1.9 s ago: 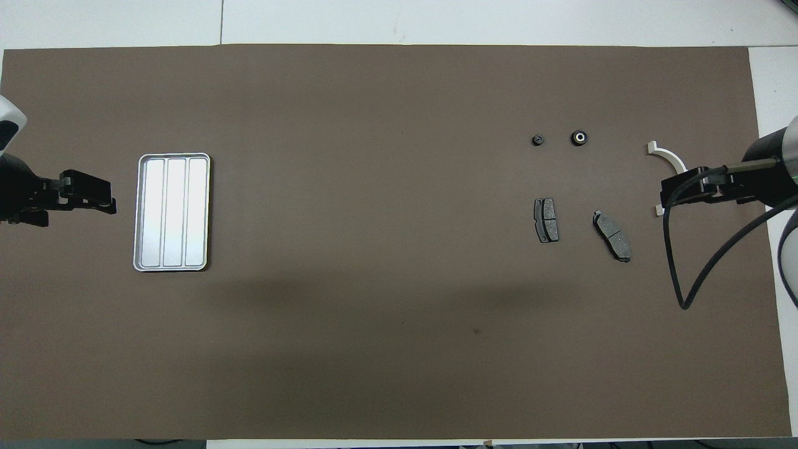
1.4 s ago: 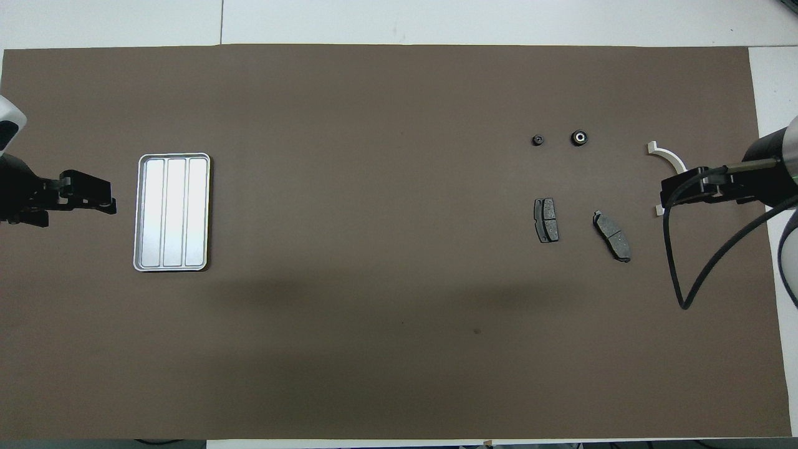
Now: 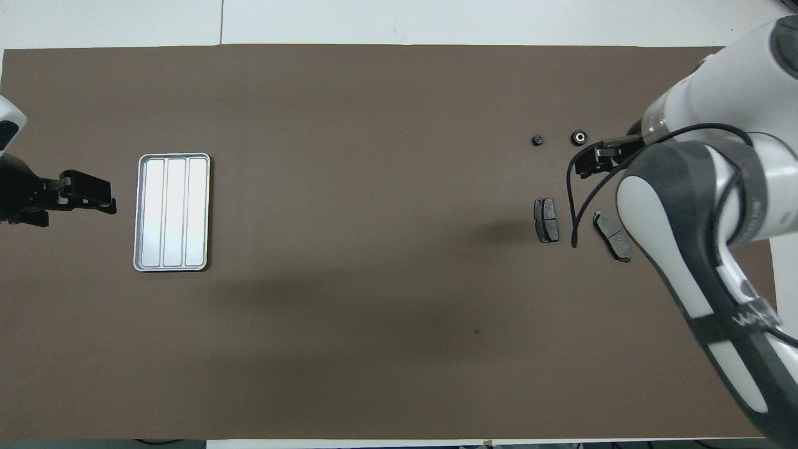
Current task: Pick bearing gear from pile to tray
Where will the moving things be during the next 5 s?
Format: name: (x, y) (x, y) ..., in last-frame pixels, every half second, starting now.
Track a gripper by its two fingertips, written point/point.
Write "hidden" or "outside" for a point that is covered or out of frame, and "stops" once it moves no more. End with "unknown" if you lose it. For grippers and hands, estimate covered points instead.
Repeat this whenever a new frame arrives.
robot's right gripper: (635, 166)/(580, 170) (583, 160)/(537, 159) (570, 146)/(527, 143) (564, 142)/(522, 137) (554, 142)/(522, 137) (546, 137)/(528, 134) (541, 137)/(531, 135) (550, 146)/(538, 144) (427, 188)/(414, 181) (348, 228)/(339, 221) (350, 229)/(341, 223)

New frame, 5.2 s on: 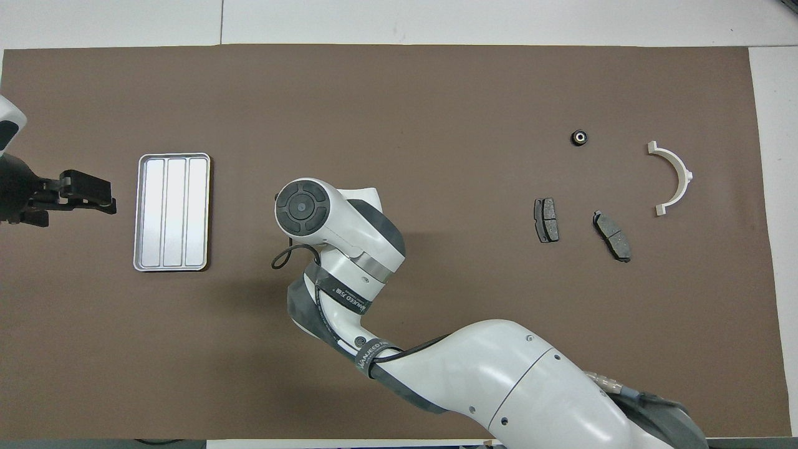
small black bearing gear: hidden (345, 229) (345, 229) (345, 229) (345, 229) hidden hidden hidden (180, 227) (170, 240) (175, 238)
robot's left gripper: (108, 206)/(44, 218) (112, 203)/(47, 218) (268, 176)/(218, 200) (353, 184)/(313, 206) (349, 207)/(317, 225) (359, 218)/(332, 233) (353, 223)/(337, 232) (313, 219)/(303, 224) (154, 226)/(142, 229) (169, 239)/(157, 241) (174, 236)/(163, 239)
robot's right gripper: (351, 229)/(341, 223) (455, 175)/(411, 157) (617, 120)/(567, 119) (615, 134)/(572, 131) (598, 133)/(557, 129) (595, 141)/(557, 137) (593, 142)/(565, 139) (587, 140)/(572, 138) (589, 143)/(574, 142) (584, 154)/(563, 154) (412, 215)/(393, 206)

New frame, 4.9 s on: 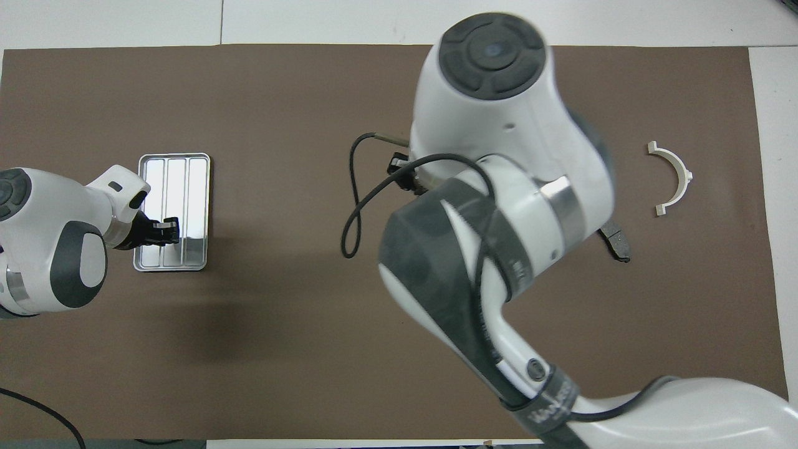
larger black bearing gear: hidden hidden hidden hidden (368, 226) (368, 226) (368, 226) (368, 226) hidden hidden (286, 203)
robot's left gripper: (173, 236)/(162, 239) (179, 236)/(166, 239) (186, 231)/(142, 241) (206, 214)/(159, 227) (240, 215)/(194, 230) (330, 213)/(290, 235) (372, 206)/(335, 229) (379, 213)/(345, 233) (377, 214)/(348, 233) (372, 219)/(356, 229) (333, 207)/(319, 216)
robot's right gripper: (447, 204)/(426, 196) (375, 235)/(360, 226) (376, 230)/(362, 222) (375, 231)/(361, 223) (407, 213)/(371, 191) (479, 172)/(436, 156) (527, 151)/(479, 147) (622, 146)/(568, 152) (706, 175)/(641, 185) (732, 194)/(663, 204) (737, 196)/(668, 205)

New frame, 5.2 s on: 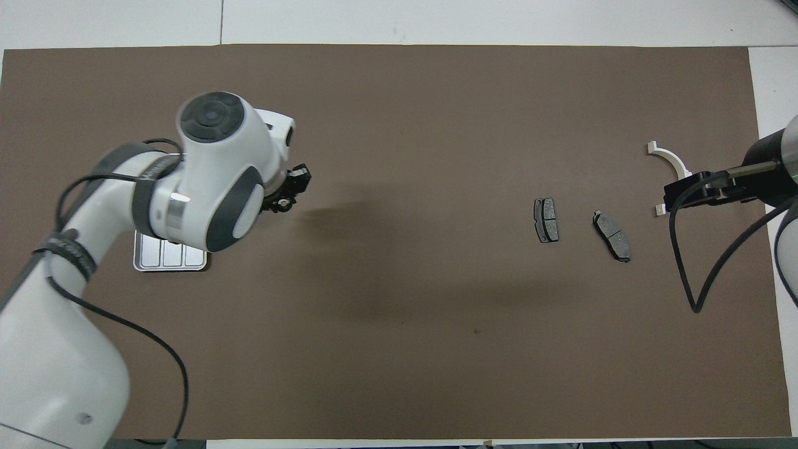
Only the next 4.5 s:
larger black bearing gear: (286, 203) (166, 193) (175, 191) stops
robot's left gripper: (280, 196)/(265, 204) (169, 189)/(153, 195) (179, 187)/(163, 192) (187, 188)/(153, 199) (148, 196)/(97, 212) (145, 199)/(92, 214) (129, 196)/(73, 213) (130, 199)/(72, 214) (120, 197)/(59, 211) (103, 196)/(37, 210)

